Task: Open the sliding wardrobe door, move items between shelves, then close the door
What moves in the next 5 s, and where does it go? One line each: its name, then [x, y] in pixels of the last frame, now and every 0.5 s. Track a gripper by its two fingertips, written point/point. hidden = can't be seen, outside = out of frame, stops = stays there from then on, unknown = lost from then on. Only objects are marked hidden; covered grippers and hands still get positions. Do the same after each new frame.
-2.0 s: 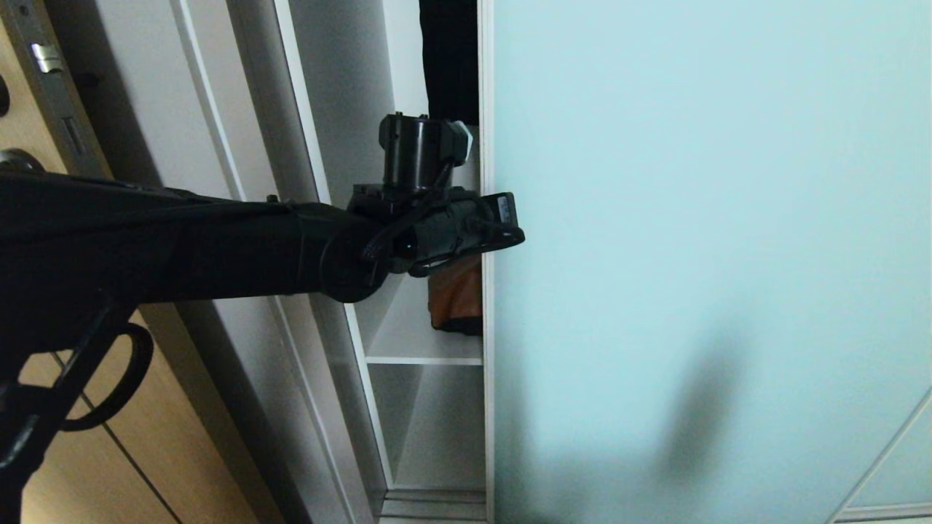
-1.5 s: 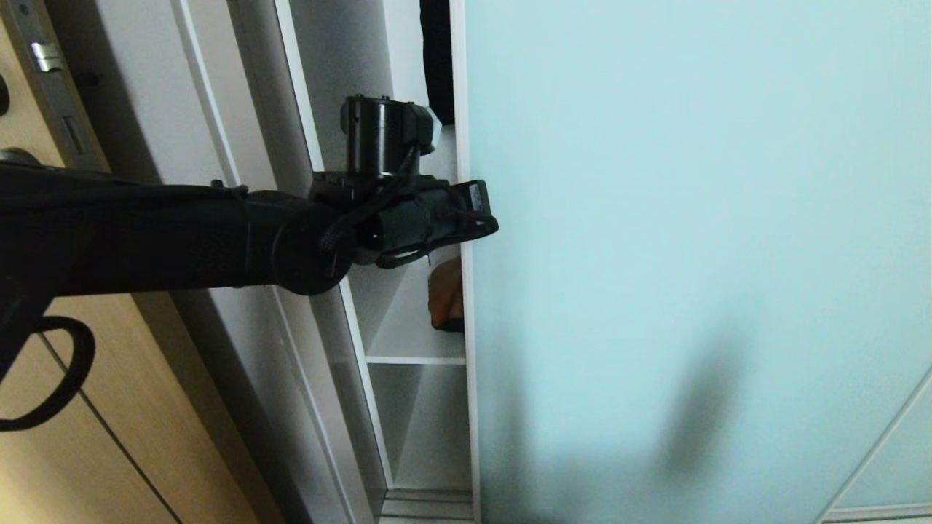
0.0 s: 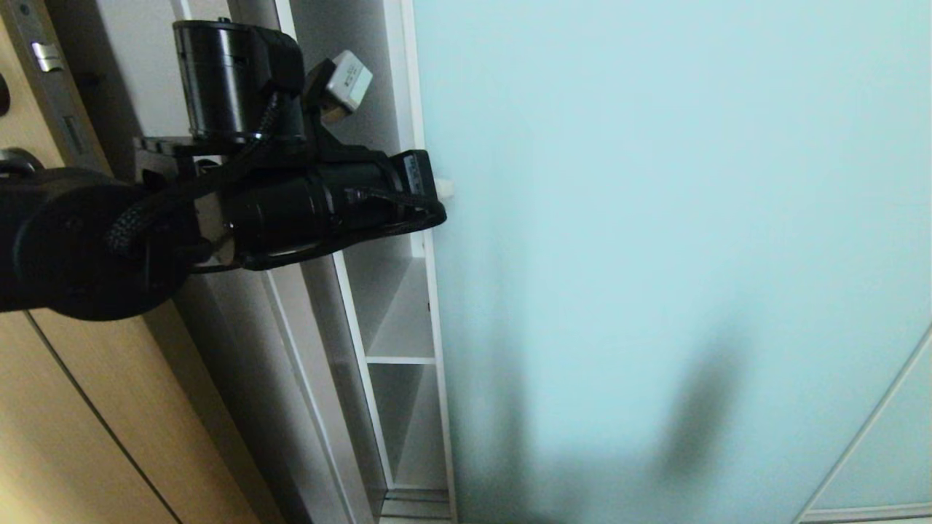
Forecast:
light blue sliding wardrobe door: [671, 253] [672, 253] [673, 253] [672, 253] [670, 253] [648, 251] [626, 248] [607, 245] [597, 243] stops
robot's left gripper: [440, 182]/[441, 182] [461, 197]/[462, 197] [448, 211]/[449, 210] [439, 215]/[440, 214] [424, 213]/[425, 213] [394, 201]/[395, 201] [357, 203]/[358, 203] [293, 157]/[294, 157] [92, 158]/[94, 158] outside outside

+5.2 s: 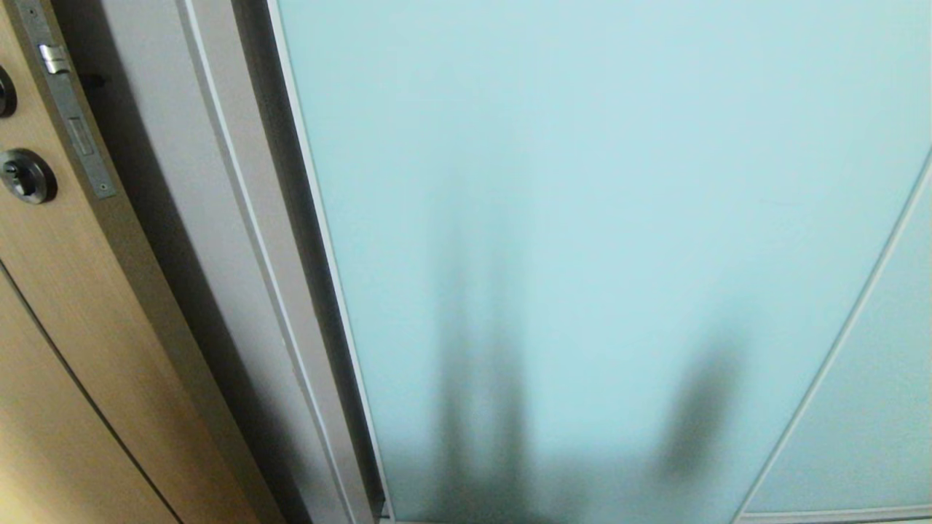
robot's left gripper: outside outside outside outside outside outside outside outside [47, 108]/[49, 108] [144, 145]/[145, 145] [182, 144]/[184, 144]

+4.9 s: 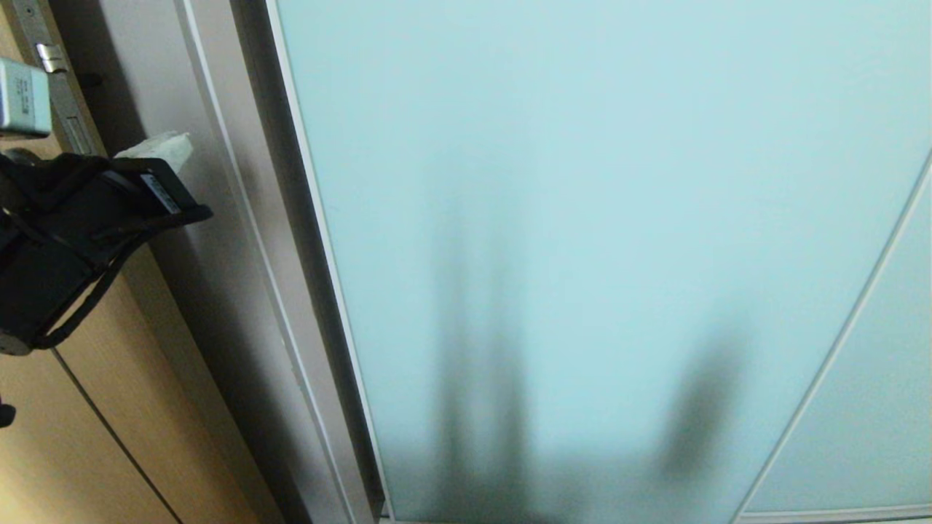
light blue sliding wardrobe door: [596, 243] [596, 243] [596, 243] [596, 243] [596, 243] [606, 244] [644, 250] [682, 255] [717, 258] [743, 264] [763, 271]
robot's left gripper: [177, 142]/[179, 142] [213, 160]/[215, 160] [260, 160]/[261, 160] [276, 158]/[277, 158] [289, 169]/[290, 169] [313, 173]/[314, 173] [366, 178]/[367, 178] [420, 176]/[421, 176] [475, 192]/[476, 192] [521, 211]/[522, 211] [566, 241]/[568, 242]

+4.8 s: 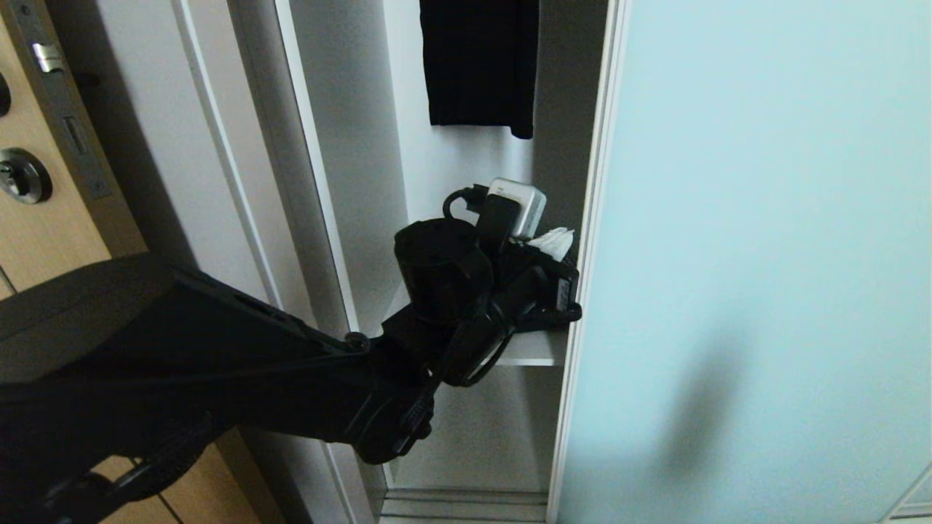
light blue sliding wardrobe door: [756, 268] [775, 276] [786, 283] [797, 288] [806, 293] [812, 296] [817, 299] stops
robot's left gripper: [554, 231]/[556, 231] [558, 225]/[559, 225] [395, 101]/[397, 101] [47, 99]/[50, 99] outside outside outside outside stops

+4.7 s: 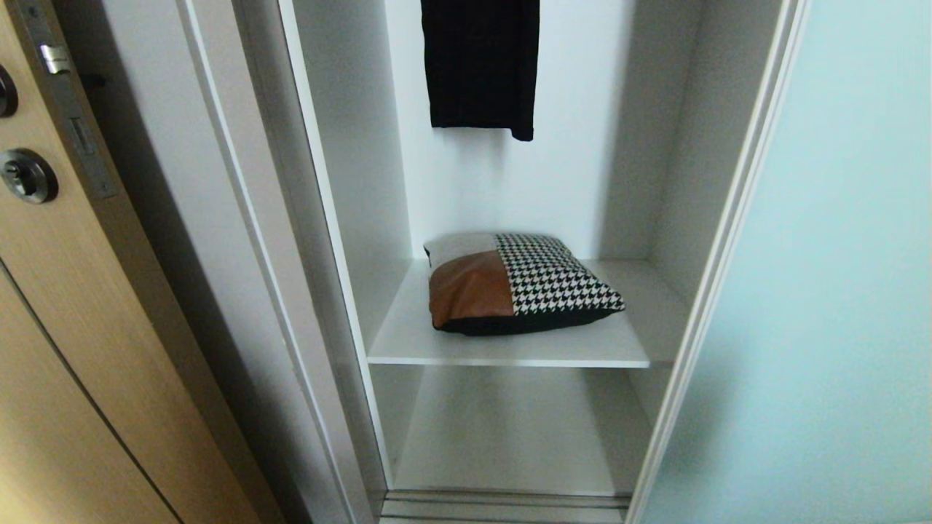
light blue sliding wardrobe door: [820, 301] [820, 301] [820, 301] [820, 301] [820, 301] [820, 301] [820, 301] [821, 301] [827, 305] [833, 310] [841, 316]
robot's right gripper: outside outside outside [823, 193]/[823, 194] [739, 185]/[740, 185] [728, 169]/[729, 169] [716, 174]/[717, 175] [720, 183]/[721, 184] [734, 179]/[735, 179] [751, 181]/[752, 181] [765, 183]/[766, 183]

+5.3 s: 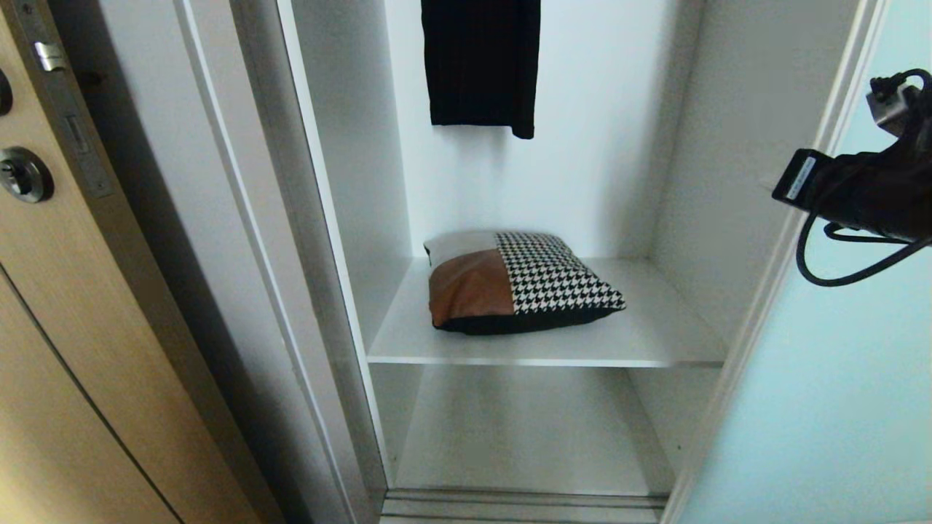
robot's right gripper: [761, 175]/[762, 175] [813, 180]/[815, 181] [888, 312]/[889, 312] outside outside outside stops

